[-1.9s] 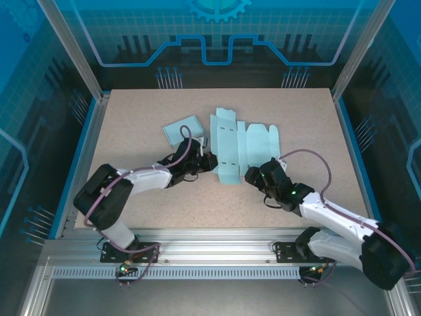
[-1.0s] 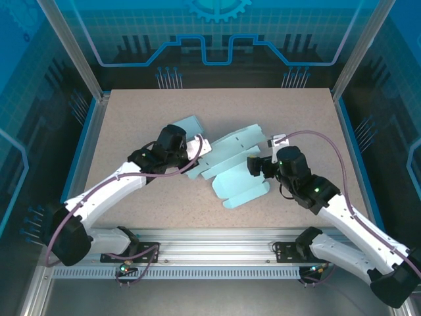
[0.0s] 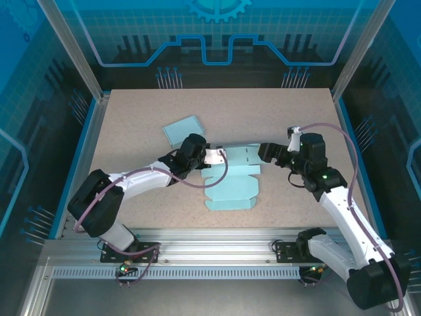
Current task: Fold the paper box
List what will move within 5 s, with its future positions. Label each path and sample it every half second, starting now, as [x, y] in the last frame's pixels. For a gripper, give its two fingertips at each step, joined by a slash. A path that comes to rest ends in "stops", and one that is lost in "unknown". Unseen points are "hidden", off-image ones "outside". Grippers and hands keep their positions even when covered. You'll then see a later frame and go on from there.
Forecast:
robot's right gripper: [261, 147]/[280, 150] [260, 150]/[276, 155] [247, 144]/[262, 149] [242, 140]/[257, 145] [235, 144]/[246, 148] [241, 147]/[249, 150] [257, 169]/[268, 173] [253, 169]/[265, 173] [250, 165]/[260, 169] [245, 159]/[251, 161] [242, 162]/[249, 164]

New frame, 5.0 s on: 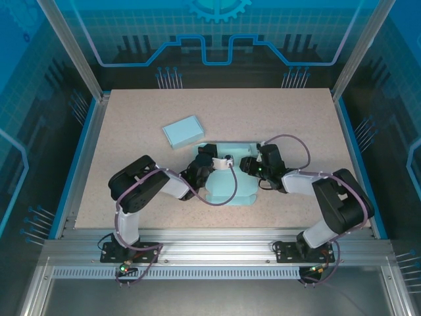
robot's left gripper: [214, 145]/[214, 145] [214, 143]/[214, 144] [215, 143]/[215, 143] [214, 144]/[214, 144] [214, 144]/[214, 144] [214, 144]/[214, 144] [214, 143]/[214, 144] [215, 143]/[215, 143] [217, 134]/[225, 148] [199, 135]/[223, 150] [176, 147]/[198, 151]
robot's right gripper: [242, 162]/[249, 164] [267, 153]/[275, 156] [276, 147]/[282, 151] [262, 146]/[267, 149] [253, 158]/[259, 160] [248, 161]/[256, 162] [246, 159]/[254, 159] [247, 155]/[250, 155] [254, 154]/[256, 154] [257, 157]/[259, 157] [254, 159]/[256, 159]

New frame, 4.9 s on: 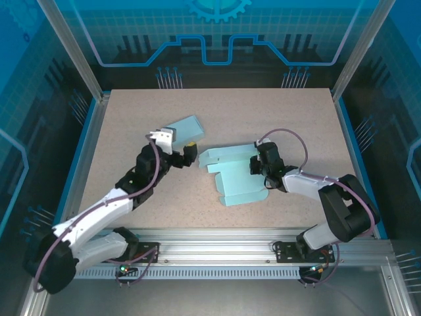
robot's left gripper: [170, 138]/[193, 143] [187, 158]/[207, 161] [190, 152]/[210, 154] [196, 153]/[216, 155] [192, 154]/[212, 153] [182, 171]/[198, 168] [196, 178]/[212, 175] [207, 168]/[218, 167] [216, 164]/[224, 165] [218, 166]/[225, 167] [208, 165]/[215, 168]
robot's right gripper: [255, 159]/[256, 159] [254, 161]/[255, 161] [253, 161]/[255, 161] [252, 161]/[254, 161] [252, 164]/[254, 164] stops

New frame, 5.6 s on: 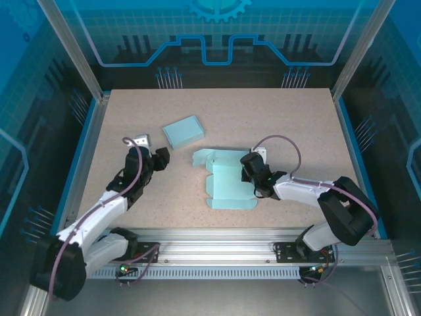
light blue foldable paper box: [230, 178] [230, 178] [231, 178] [231, 178] [231, 178] [229, 178] [228, 178] [226, 179] [226, 179] [225, 177] [222, 175]
robot's left gripper: [150, 152]/[164, 149] [166, 157]/[180, 156] [188, 155]/[200, 156] [197, 161]/[207, 164] [194, 162]/[204, 167] [185, 170]/[204, 174] [179, 184]/[200, 186] [176, 182]/[193, 180] [166, 170]/[176, 168] [176, 162]/[185, 162] [192, 160]/[199, 161]
robot's right gripper: [250, 167]/[251, 167] [250, 166]/[251, 166] [249, 165]/[250, 165] [247, 164]/[248, 164] [244, 165]/[246, 165] [245, 165]/[247, 165] [245, 165]/[246, 165] [244, 167]/[245, 167] [244, 167]/[245, 167] [242, 165]/[243, 165] [240, 163]/[241, 163]

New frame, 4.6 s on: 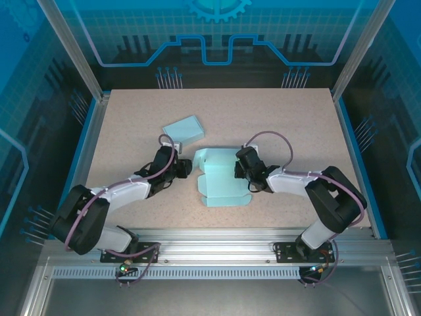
light blue foldable paper box: [224, 176] [222, 174] [220, 174] [216, 173] [209, 175] [207, 176] [207, 177] [216, 177] [224, 177] [225, 175] [226, 172]
robot's left gripper: [180, 163]/[188, 163] [194, 161]/[200, 161] [197, 160]/[205, 162] [200, 158]/[202, 158] [194, 154]/[195, 154] [187, 151]/[190, 151] [188, 151]/[202, 153] [184, 152]/[204, 157] [176, 153]/[197, 156] stops
robot's right gripper: [241, 164]/[243, 164] [239, 163]/[240, 163] [237, 163]/[238, 163] [237, 164]/[238, 164] [230, 170]/[231, 170] [222, 171]/[223, 171] [228, 168]/[229, 168] [232, 165]/[233, 165] [239, 166]/[240, 166] [244, 162]/[245, 161] [244, 163]/[247, 159]

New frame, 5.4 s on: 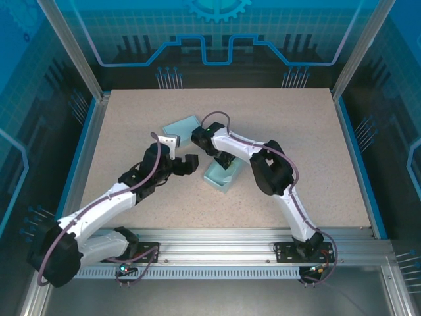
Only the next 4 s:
light blue foldable paper box: [227, 171] [227, 171] [227, 171] [228, 169] [230, 168] [234, 166] [234, 166] [236, 166] [227, 166]
robot's left gripper: [174, 154]/[195, 156] [173, 159]/[193, 161] [181, 158]/[196, 160] [189, 169]/[201, 171] [212, 189]/[223, 192] [201, 165]/[218, 168] [202, 156]/[216, 158] [213, 162]/[225, 163] [210, 178]/[222, 177]
robot's right gripper: [232, 162]/[243, 150] [227, 146]/[244, 134] [272, 173]/[282, 173] [247, 177]/[251, 178] [233, 147]/[238, 148] [266, 149]/[283, 153] [257, 185]/[275, 189] [242, 188]/[258, 192] [234, 173]/[249, 176]

